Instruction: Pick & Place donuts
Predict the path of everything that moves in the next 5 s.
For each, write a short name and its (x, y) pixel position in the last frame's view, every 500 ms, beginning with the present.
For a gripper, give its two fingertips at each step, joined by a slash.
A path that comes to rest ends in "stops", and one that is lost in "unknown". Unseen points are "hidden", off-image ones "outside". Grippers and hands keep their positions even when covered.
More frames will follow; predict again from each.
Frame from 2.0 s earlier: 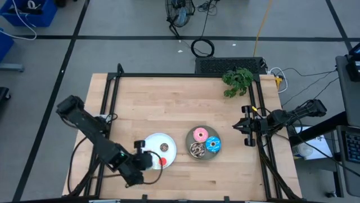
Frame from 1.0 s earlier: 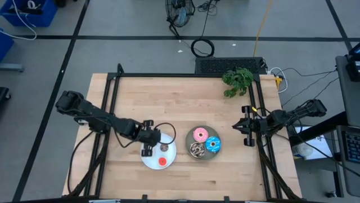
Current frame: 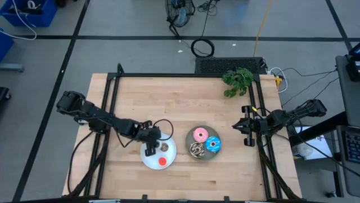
robot's left gripper: (158, 138)/(159, 144) (157, 135)/(158, 142) (158, 142)/(159, 149) (158, 142)/(159, 149) (157, 143)/(158, 150) (160, 143)/(161, 151) (160, 144)/(160, 148) (156, 144)/(156, 144) (150, 145)/(150, 146) (151, 144)/(151, 149) (154, 141)/(155, 150)

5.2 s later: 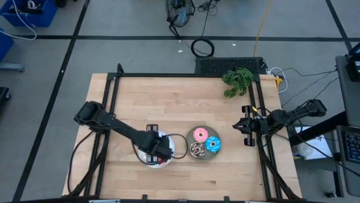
robot's left gripper: (155, 138)/(155, 147) (147, 119)/(147, 120) (145, 109)/(145, 109) (144, 113)/(144, 113) (142, 119)/(142, 119) (140, 119)/(140, 119) (142, 117)/(142, 117) (144, 116)/(144, 116) stops
robot's right gripper: (233, 127)/(233, 127) (233, 127)/(233, 127) (229, 124)/(229, 124) (232, 119)/(232, 119) (230, 122)/(230, 122) (230, 123)/(230, 123) (228, 122)/(228, 122) (228, 117)/(228, 117) (230, 114)/(230, 114) stops

